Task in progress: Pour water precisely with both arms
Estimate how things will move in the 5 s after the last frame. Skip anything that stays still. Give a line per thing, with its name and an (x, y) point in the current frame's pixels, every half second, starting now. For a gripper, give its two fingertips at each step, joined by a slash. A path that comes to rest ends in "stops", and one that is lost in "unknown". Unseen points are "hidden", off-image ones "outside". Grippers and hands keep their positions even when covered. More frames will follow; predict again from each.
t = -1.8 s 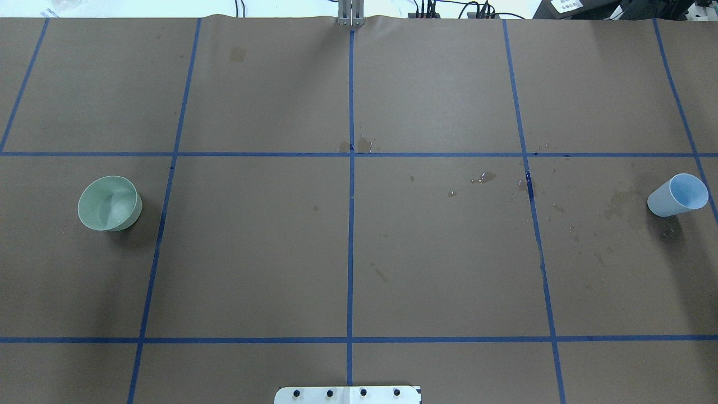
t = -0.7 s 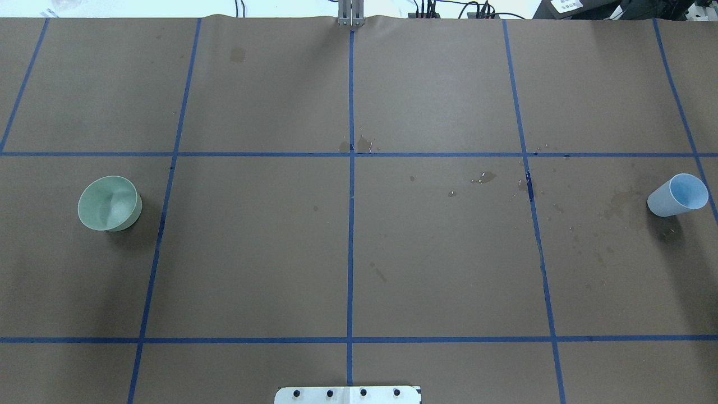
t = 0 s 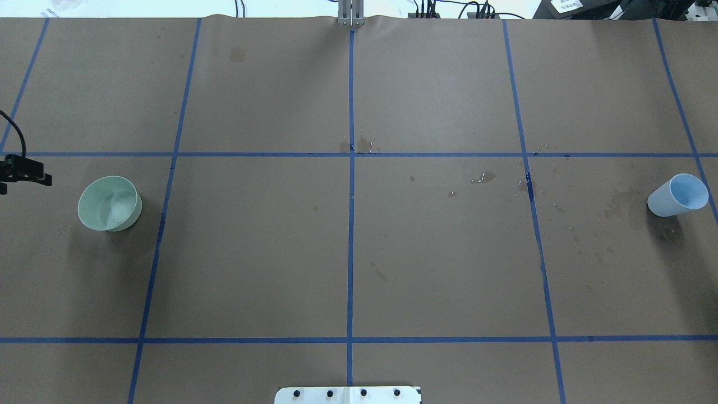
pale green bowl: (110, 203) (110, 203) (110, 203) (115, 206) (142, 178) (223, 165) (329, 167) (349, 182) (352, 185) stops
robot's left gripper: (2, 188)/(44, 181) (54, 206)/(94, 200) (75, 211)/(105, 207) (91, 211)/(92, 211) (104, 191)/(105, 191) (193, 141)/(194, 140) (297, 175)/(298, 174) (324, 191)/(325, 190) (322, 194)/(335, 189) (293, 163)/(332, 145) (269, 145)/(311, 127)

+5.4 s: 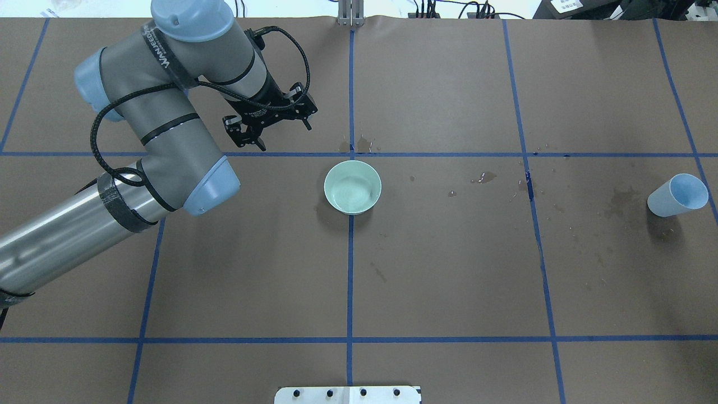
robot's left gripper: (265, 145)/(306, 127) (260, 148)/(301, 129) (257, 152)/(298, 134) (257, 154)/(297, 136) stops
robot's right gripper: outside (693, 210)/outside (679, 208)/outside (660, 203)/(709, 218) (646, 202)/(694, 216) (648, 203)/(695, 217) (647, 204)/(694, 217) (652, 202)/(699, 215) (654, 196)/(701, 210) (652, 191)/(698, 205) (658, 188)/(704, 203)

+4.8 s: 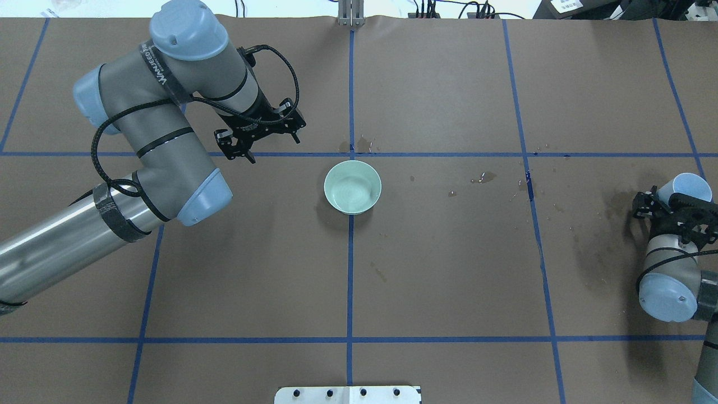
light blue cup: (683, 194) (684, 192) (677, 180) (670, 152) (658, 131) (603, 118) (525, 108) (445, 135) (405, 167) (393, 174) (379, 182)
robot's left gripper: (254, 158)/(294, 140) (254, 158)/(294, 140) (253, 158)/(294, 141) (254, 158)/(294, 140) (251, 154)/(292, 136) (244, 147)/(284, 128) (224, 129)/(266, 112) (192, 124)/(235, 110) (164, 125)/(208, 114) (156, 130)/(200, 119) (152, 133)/(196, 122)
robot's right gripper: (656, 189)/(702, 204) (659, 187)/(704, 202) (655, 176)/(689, 187) (646, 150)/(681, 158) (632, 132)/(667, 135) (578, 118)/(610, 112) (491, 113)/(517, 102) (421, 148)/(444, 129) (384, 182)/(406, 161) (376, 190)/(397, 168) (365, 201)/(387, 177)

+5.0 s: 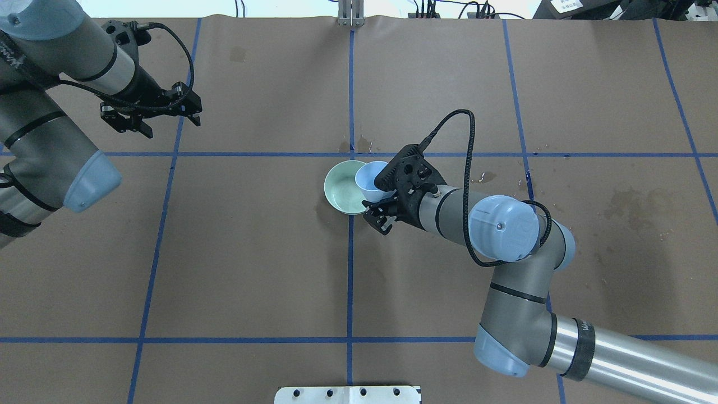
light blue cup: (378, 183) (374, 193) (377, 196) (380, 198) (381, 200) (382, 201) (379, 200) (377, 198) (376, 195) (380, 185) (406, 157)
robot's left gripper: (151, 133)/(195, 123) (141, 139)/(185, 130) (139, 138)/(183, 129) stops
robot's right gripper: (365, 202)/(386, 178) (363, 215)/(383, 190) (371, 213)/(391, 188) (373, 215)/(392, 189) (374, 216)/(392, 190) (375, 215)/(392, 189) (372, 214)/(390, 188) (370, 213)/(388, 186) (364, 211)/(383, 186) (369, 202)/(390, 177) (391, 175)/(417, 152)

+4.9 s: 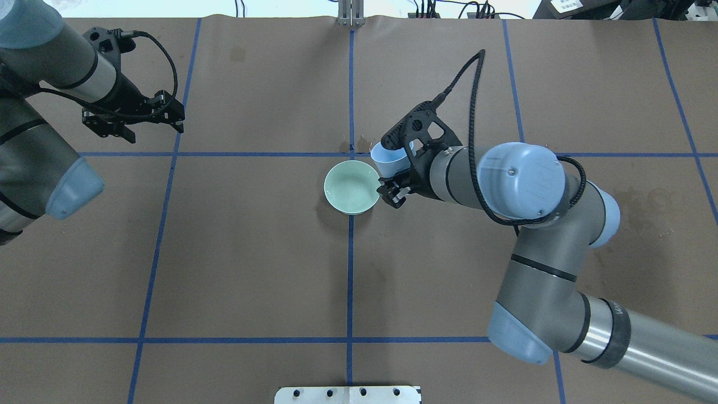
light blue cup: (393, 162) (476, 142) (609, 146) (629, 170) (629, 199) (614, 222) (599, 246) (605, 248) stops
robot's right gripper: (383, 181)/(408, 158) (453, 156)/(483, 139) (585, 152)/(621, 144) (627, 162)/(664, 161) (595, 198)/(630, 197) (573, 227)/(606, 224) (571, 241)/(604, 236) (578, 244)/(611, 238) stops

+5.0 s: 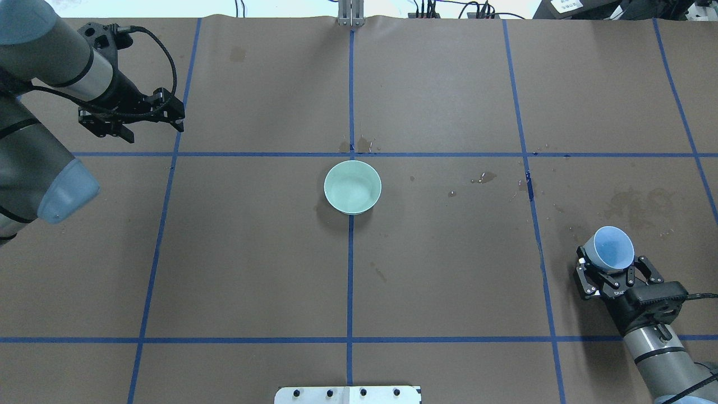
robot's left gripper: (134, 138)/(179, 128) (134, 138)/(179, 128) (134, 138)/(179, 128) (133, 138)/(179, 129) (132, 139)/(177, 130) (131, 139)/(177, 130) (131, 139)/(177, 130) (130, 139)/(177, 130) (131, 139)/(178, 129) (147, 135)/(194, 125) (227, 148)/(272, 137)
robot's right gripper: (580, 246)/(612, 241) (577, 249)/(618, 243) (576, 250)/(619, 243) (578, 249)/(621, 242) (586, 247)/(630, 240) (583, 244)/(627, 238) (594, 241)/(640, 233) (592, 228)/(639, 218) (610, 190)/(659, 179) (638, 154)/(687, 142) (688, 130)/outside

